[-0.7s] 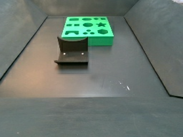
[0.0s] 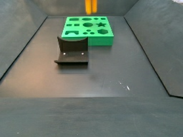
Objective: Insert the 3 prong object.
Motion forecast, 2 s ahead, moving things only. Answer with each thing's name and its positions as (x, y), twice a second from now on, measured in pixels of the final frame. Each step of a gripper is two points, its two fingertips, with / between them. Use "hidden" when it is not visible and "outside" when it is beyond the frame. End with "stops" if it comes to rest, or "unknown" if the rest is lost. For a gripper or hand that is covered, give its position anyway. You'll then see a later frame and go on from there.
orange three-prong object: (91, 6) (90, 12) (89, 18) (89, 19) (88, 21)
robot gripper: outside outside (81, 18)/(98, 19) (82, 17)/(97, 20) (84, 19)/(96, 23)

